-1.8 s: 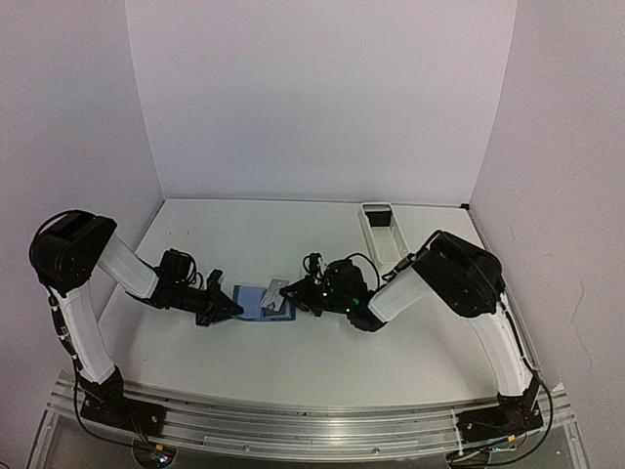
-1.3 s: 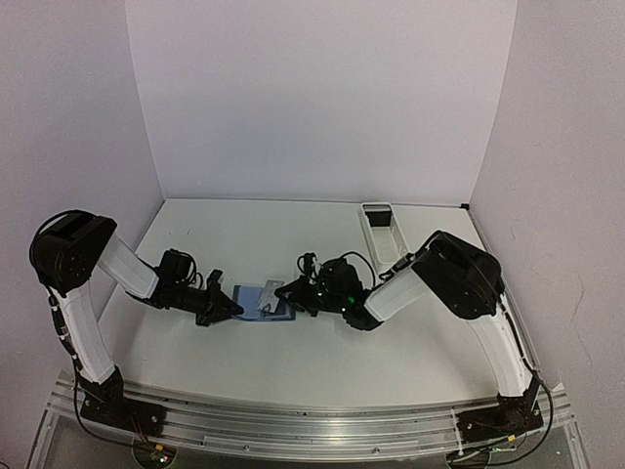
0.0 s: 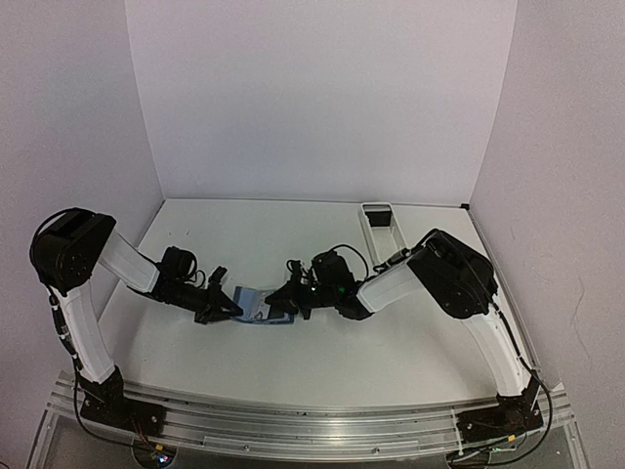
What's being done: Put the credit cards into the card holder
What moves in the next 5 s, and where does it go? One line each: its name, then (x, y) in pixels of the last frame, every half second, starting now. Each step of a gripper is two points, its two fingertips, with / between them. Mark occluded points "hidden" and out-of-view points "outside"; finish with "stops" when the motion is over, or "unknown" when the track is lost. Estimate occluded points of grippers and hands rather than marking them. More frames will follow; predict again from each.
silver credit card: (261, 305) (254, 303) (251, 302) (253, 301) (252, 300) (247, 298) (246, 297) (236, 291) hidden hidden hidden
blue card holder: (264, 306) (259, 304) (258, 304) (263, 304) (264, 303) (260, 300) (258, 300) (248, 294) (246, 291) (249, 289) (252, 290)
robot's left gripper: (240, 313)/(241, 313) (238, 312)/(241, 309) (237, 305)/(246, 301) (233, 304)/(242, 300) (244, 306)/(252, 302) (248, 305)/(254, 303) (244, 303)/(245, 303) (231, 296)/(232, 296) (228, 295)/(234, 295) (247, 288)/(258, 288) (248, 293)/(272, 294)
robot's right gripper: (266, 303)/(266, 303) (257, 300)/(258, 300) (248, 295)/(261, 301) (247, 292)/(265, 299) (237, 280)/(263, 299) (233, 278)/(254, 301) (240, 270)/(266, 287) (261, 273)/(291, 281) (262, 289)/(275, 292) (269, 294)/(271, 295) (274, 294)/(275, 294)

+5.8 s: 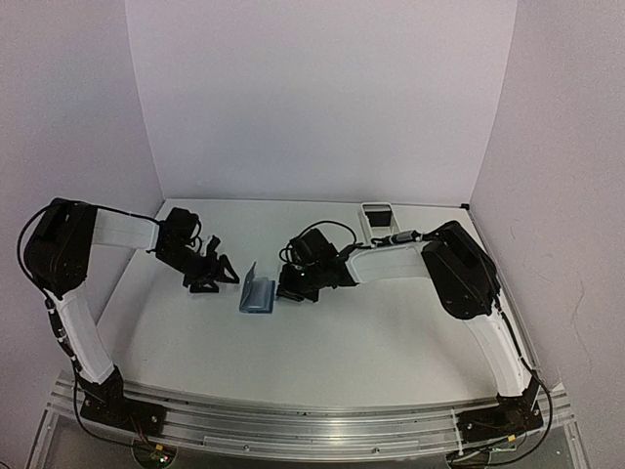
blue card holder: (256, 291) (260, 295) (264, 296) (267, 278) (264, 249) (260, 233) (259, 231) (257, 228) stops
robot's left gripper: (218, 289)/(238, 281) (244, 304)/(255, 297) (253, 305)/(255, 303) (255, 284)/(256, 284) (247, 246)/(247, 247) (245, 239)/(245, 240) (247, 235)/(245, 247) (257, 238)/(254, 244) (258, 247)/(257, 249) stops
robot's right gripper: (278, 294)/(278, 294) (278, 295)/(278, 295) (281, 292)/(281, 292) (292, 224)/(307, 231) (269, 239)/(284, 217) (256, 224)/(261, 212) (255, 223)/(255, 222) (252, 215)/(252, 213) (288, 193)/(290, 180) (305, 222)/(308, 213) (287, 248)/(287, 234)

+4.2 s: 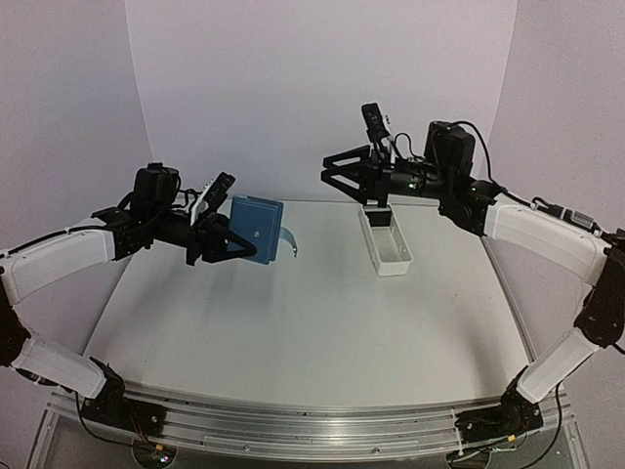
robot's right gripper: (321, 177)/(324, 166) (293, 243)/(294, 230) (291, 250)/(292, 233) (288, 237)/(290, 218) (275, 244)/(275, 225) (264, 240)/(265, 226) (264, 247)/(265, 227) (284, 241)/(283, 217) (279, 240)/(277, 224) (270, 241)/(268, 228) (262, 227)/(261, 216)

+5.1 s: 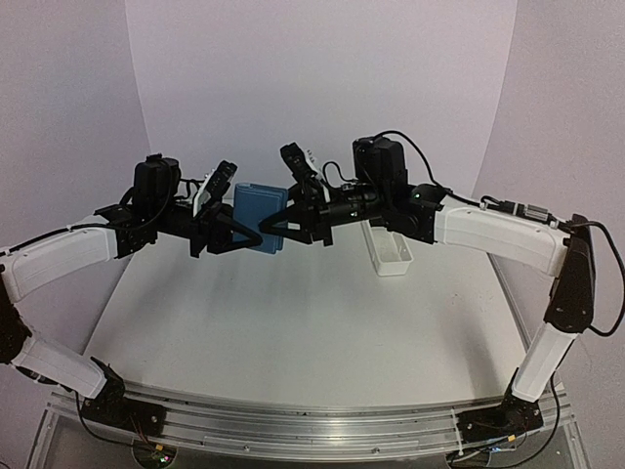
robot's left gripper: (262, 236)/(261, 239) (265, 234)/(263, 239) (263, 234)/(261, 240) (263, 230)/(262, 232) (263, 231)/(262, 233) (264, 225)/(263, 227) (257, 221)/(254, 227) (252, 224)/(248, 228) (258, 226)/(257, 227) (256, 229)/(255, 230) (258, 231)/(257, 232)
robot's right gripper: (261, 226)/(261, 216) (260, 223)/(260, 219) (260, 232)/(260, 228) (262, 236)/(265, 223) (277, 238)/(280, 223) (260, 246)/(264, 238) (264, 243)/(265, 241) (270, 256)/(270, 255) (270, 255)/(270, 244) (306, 223)/(304, 205) (292, 235)/(289, 225)

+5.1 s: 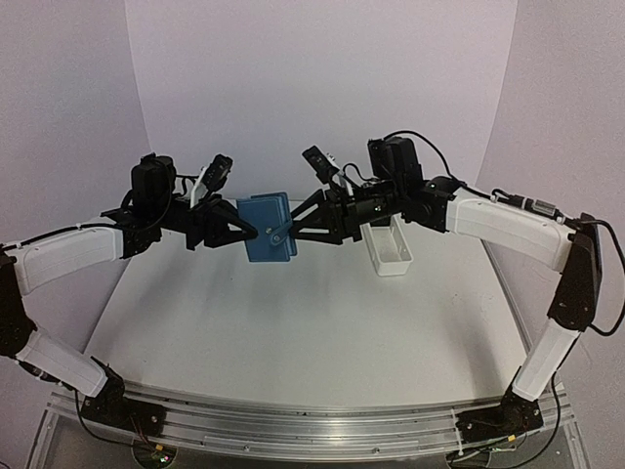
blue card holder: (267, 227) (267, 229) (268, 230) (271, 230) (273, 224) (274, 213) (268, 197) (265, 194) stops
robot's left gripper: (258, 231)/(257, 232) (259, 231)/(258, 232) (261, 233)/(260, 234) (263, 233)/(262, 234) (264, 231)/(264, 233) (267, 226)/(267, 227) (259, 197)/(261, 198) stops
robot's right gripper: (290, 234)/(286, 225) (284, 238)/(280, 226) (285, 245)/(280, 234) (285, 247)/(282, 235) (277, 240)/(275, 230) (270, 236)/(271, 225) (287, 206)/(308, 193) (282, 207)/(297, 199) (283, 193)/(294, 188) (284, 197)/(288, 194) (286, 195)/(286, 195)

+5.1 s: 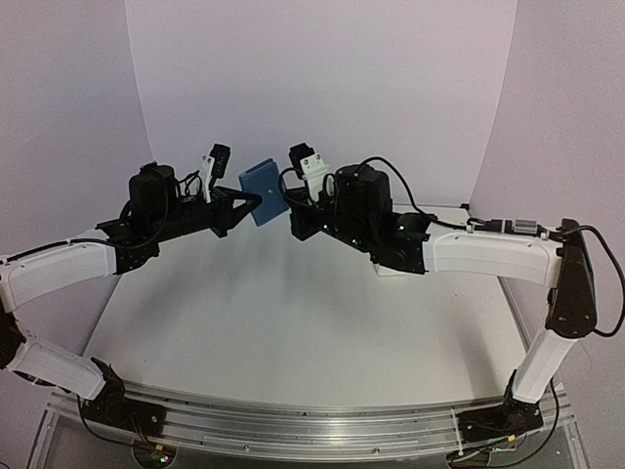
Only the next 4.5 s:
robot's right gripper: (284, 196)/(284, 196) (276, 200)/(276, 200) (273, 198)/(273, 198) (273, 198)/(273, 198) (278, 203)/(278, 203) stops

